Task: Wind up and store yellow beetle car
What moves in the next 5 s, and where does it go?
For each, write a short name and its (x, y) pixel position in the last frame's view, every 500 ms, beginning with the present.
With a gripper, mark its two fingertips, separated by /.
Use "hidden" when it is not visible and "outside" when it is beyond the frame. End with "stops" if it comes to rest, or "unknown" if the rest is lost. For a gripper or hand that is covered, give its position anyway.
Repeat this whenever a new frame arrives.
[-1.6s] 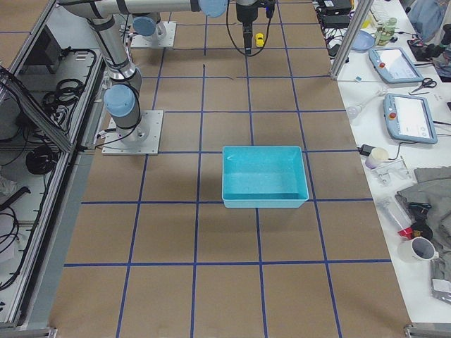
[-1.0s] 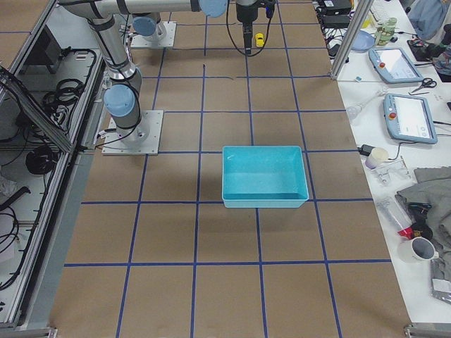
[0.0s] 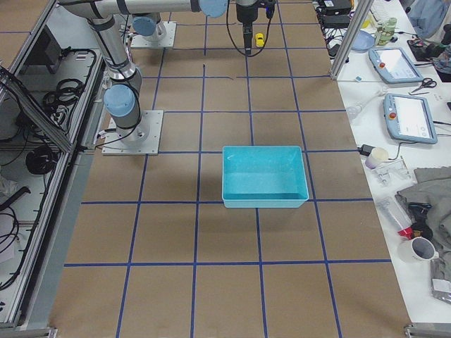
robot's left gripper: outside outside outside outside outside outside outside outside (252, 8)/(267, 10) (254, 21)/(269, 23) (252, 31)/(266, 33)

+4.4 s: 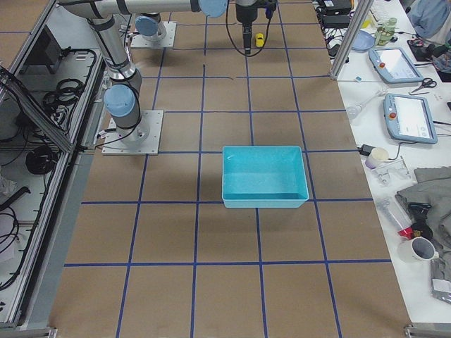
robot's left gripper: (254, 19)/(269, 20) (252, 29)/(267, 31) (252, 36)/(266, 38) (253, 40)/(266, 41) (258, 40)/(265, 41) (260, 40)/(267, 41) (260, 46)/(268, 46) (259, 48)/(266, 48) (258, 48)/(265, 48) (257, 46)/(264, 47) (257, 43)/(264, 44)

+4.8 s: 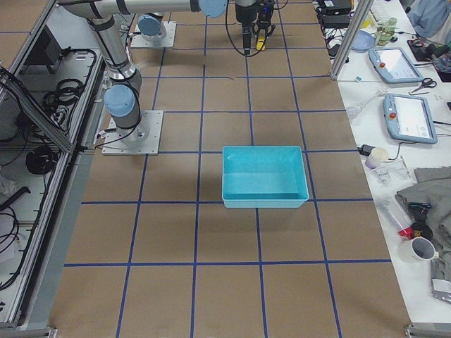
yellow toy beetle car: (261, 43) (260, 40) (259, 37) (258, 40) (258, 48) (257, 82) (257, 116) (256, 144) stops
robot's left gripper: (257, 44)/(264, 45) (256, 41)/(263, 42) (255, 38)/(262, 39) (256, 37)/(263, 38) (257, 28)/(271, 29) (256, 15)/(269, 18) outside/(263, 2) outside outside outside outside
robot's right gripper: (247, 41)/(247, 54) (247, 41)/(247, 54) (247, 41)/(247, 54) (247, 41)/(247, 54) (247, 41)/(247, 54) (247, 41)/(247, 55) (248, 43)/(248, 56) (249, 48)/(249, 61) (250, 51)/(251, 65) (246, 59)/(251, 73) (241, 72)/(253, 84)

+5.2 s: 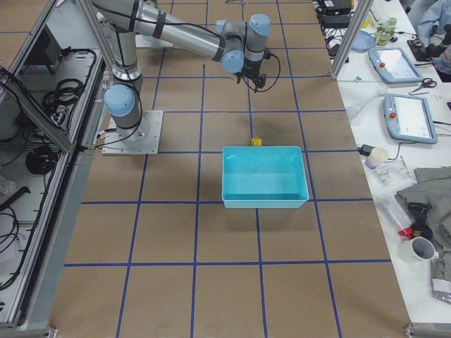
yellow toy beetle car: (256, 144) (256, 144) (256, 144) (256, 144) (256, 144) (259, 138) (262, 127) (268, 136) (270, 155) (265, 175) (261, 182)
robot's right gripper: (239, 83)/(255, 92) (244, 113)/(262, 115) (246, 132)/(264, 132) (245, 141)/(262, 141) (247, 144)/(263, 143) (251, 142)/(259, 142) (255, 124)/(263, 123) (264, 126)/(273, 126) (265, 151)/(275, 152) (259, 171)/(269, 172) (257, 175)/(266, 176)

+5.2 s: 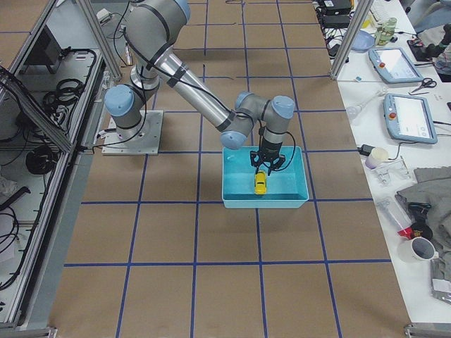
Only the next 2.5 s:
robot's right gripper: (257, 174)/(267, 175) (259, 158)/(281, 160) (249, 119)/(274, 125) (239, 79)/(258, 90) (244, 53)/(252, 66) (249, 41)/(252, 54)

